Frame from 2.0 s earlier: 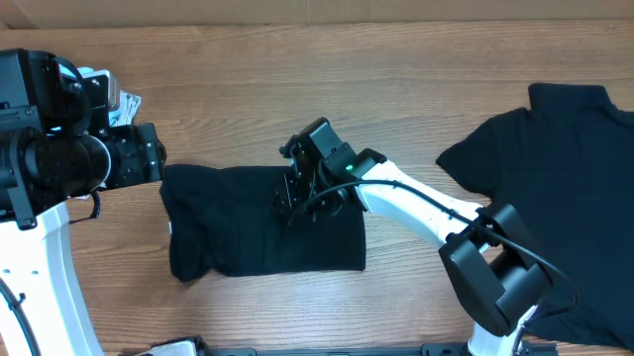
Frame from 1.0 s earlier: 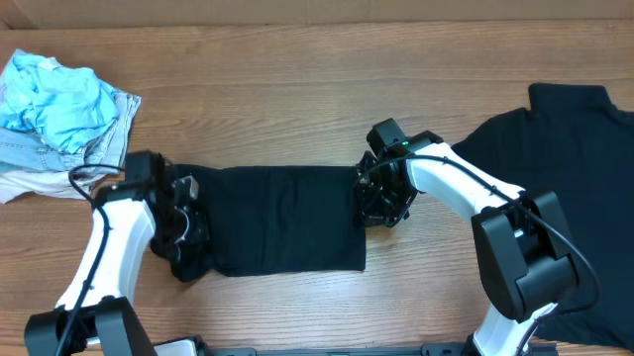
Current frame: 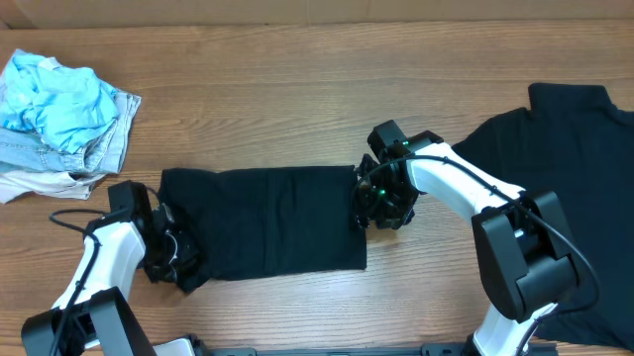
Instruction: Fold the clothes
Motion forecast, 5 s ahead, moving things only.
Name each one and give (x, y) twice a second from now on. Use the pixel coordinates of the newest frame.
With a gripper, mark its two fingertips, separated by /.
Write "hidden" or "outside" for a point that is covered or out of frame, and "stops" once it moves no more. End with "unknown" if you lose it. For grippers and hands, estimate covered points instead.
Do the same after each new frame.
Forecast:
robot's left gripper: (191, 263)/(198, 258) (177, 256)/(183, 250) (168, 261)/(198, 235) (176, 255)/(209, 230) (171, 227)/(201, 210) (136, 175)/(172, 156) (135, 181)/(172, 162) (136, 185)/(173, 166) stops
robot's right gripper: (353, 234)/(377, 231) (349, 238)/(366, 235) (353, 237)/(353, 237) (378, 209)/(393, 208) (325, 240)/(337, 235) (268, 222)/(282, 217) (248, 205)/(266, 198) (247, 215)/(267, 207) (249, 219)/(268, 213) (256, 216)/(264, 213) (266, 216)/(266, 216)

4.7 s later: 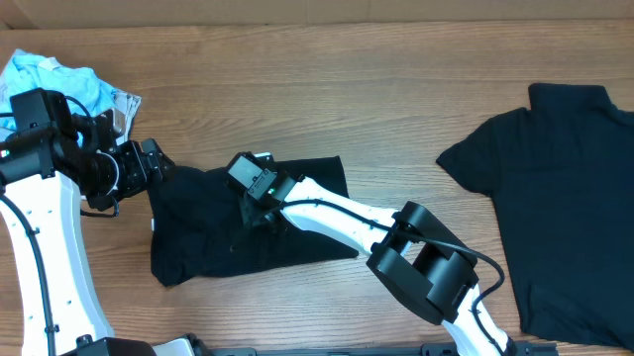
black folded T-shirt: (251, 218) (260, 220) (266, 222) (269, 221) (278, 220) (290, 218) (294, 217) (287, 218) (279, 218) (283, 217) (296, 213)
robot's left gripper: (136, 187)/(174, 167) (136, 187)/(174, 167) (135, 186)/(174, 167) (135, 186)/(174, 166) (135, 185)/(175, 166) (135, 185)/(175, 166) (135, 186)/(175, 167) (135, 186)/(175, 167) (135, 187)/(175, 167) (165, 195)/(201, 181) (207, 234)/(232, 226)
robot's right gripper: (260, 215)/(262, 214) (274, 219)/(275, 219) (282, 209)/(283, 209) (326, 200)/(326, 200) (394, 185)/(395, 185) (419, 172)/(419, 172) (433, 161)/(434, 161) (394, 176)/(394, 176) (336, 208)/(337, 208) (412, 174)/(413, 174) (441, 165)/(442, 165)

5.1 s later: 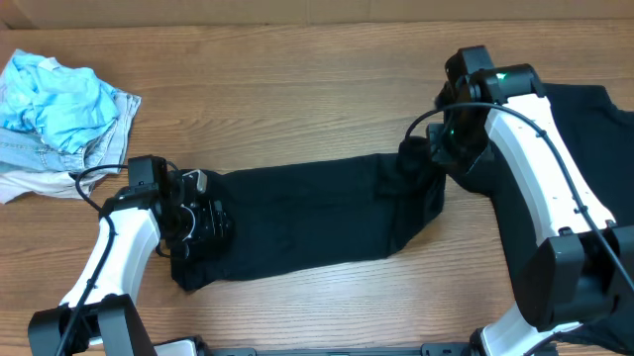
black folded T-shirt: (298, 213) (288, 218) (282, 220) stops
robot's left gripper: (207, 233)/(232, 225) (203, 224)/(230, 214) (195, 204)/(226, 195) (195, 206)/(226, 196) (194, 206)/(227, 196) (181, 186)/(216, 174) (186, 178)/(220, 167) (186, 176)/(220, 166) (186, 175)/(220, 165) (184, 179)/(220, 170) (185, 181)/(220, 172)
robot's right gripper: (440, 169)/(440, 169) (405, 189)/(406, 189) (344, 210)/(346, 209) (320, 219)/(333, 211) (330, 240)/(349, 229) (314, 245)/(343, 245) (324, 252)/(328, 253) (326, 245)/(332, 244) (300, 204)/(321, 201) (301, 194)/(323, 192) (317, 187)/(326, 188)

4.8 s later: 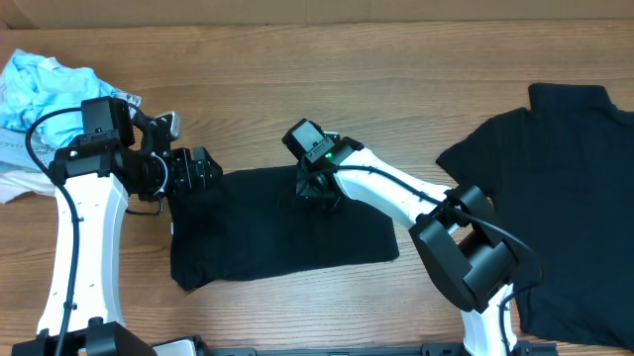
black folded T-shirt: (279, 221) (278, 220) (277, 220) (277, 220) (277, 220) (277, 220) (285, 217) (293, 214) (301, 211) (309, 214) (309, 214)
robot's left gripper: (185, 181)/(220, 172) (184, 181)/(220, 172) (183, 181)/(220, 172) (158, 209)/(205, 191) (160, 228)/(201, 209) (174, 236)/(210, 220) (192, 236)/(192, 236) (191, 184)/(192, 184) (312, 185)/(314, 186) (294, 193)/(326, 199) (283, 192)/(283, 192)
robot's right gripper: (308, 191)/(326, 191) (323, 188)/(323, 188) (302, 181)/(311, 180) (347, 178)/(353, 178) (364, 205)/(369, 205) (362, 204)/(367, 204) (362, 204)/(366, 204) (394, 189)/(398, 190) (420, 179)/(423, 180) (414, 186)/(421, 188) (400, 181)/(408, 183)

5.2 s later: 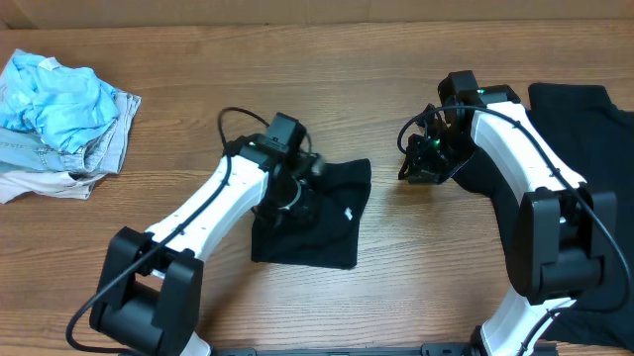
black folded T-shirt: (309, 214) (315, 220) (314, 218) (298, 211) (294, 210) (289, 203) (278, 197) (273, 196) (278, 193) (284, 186) (283, 186)
robot's left gripper: (312, 217)/(312, 217) (317, 227)/(320, 227) (290, 177)/(293, 178) (239, 178)/(258, 178) (253, 218)/(254, 218) (255, 250)/(255, 250) (195, 148)/(206, 142) (198, 217)/(237, 194) (237, 224)/(263, 199) (263, 198)/(280, 179) (266, 189)/(268, 187)
robot's right gripper: (400, 181)/(408, 183) (398, 181)/(408, 183) (367, 190)/(370, 190) (369, 207)/(372, 207) (373, 201)/(376, 201) (367, 201)/(371, 201) (316, 182)/(317, 182) (312, 177)/(313, 177) (311, 184)/(312, 184) (312, 184)/(312, 184) (324, 191)/(324, 191)

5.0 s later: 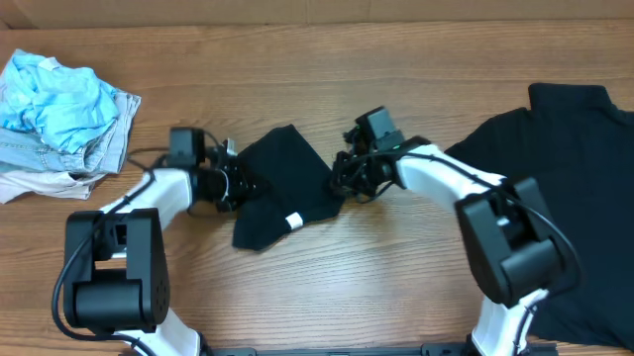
black folded T-shirt: (283, 186) (183, 77) (75, 85) (69, 104) (64, 120) stops
robot's left gripper: (266, 189)/(268, 187) (161, 71)/(164, 69) (53, 115)/(60, 93) outside (130, 64)/(189, 76) (167, 148)/(240, 182) (170, 141)/(241, 172) (181, 132)/(249, 162) (198, 122)/(261, 150) (218, 119)/(274, 143) (234, 126)/(284, 147)
robot's right gripper: (324, 191)/(324, 191) (375, 179)/(375, 179) (375, 188)/(376, 188) (374, 194)/(375, 194) (393, 155)/(419, 150) (444, 187)/(504, 166) (442, 221)/(500, 204) (466, 276)/(523, 265) (473, 197)/(534, 192) (435, 210)/(486, 198) (433, 212)/(484, 198)

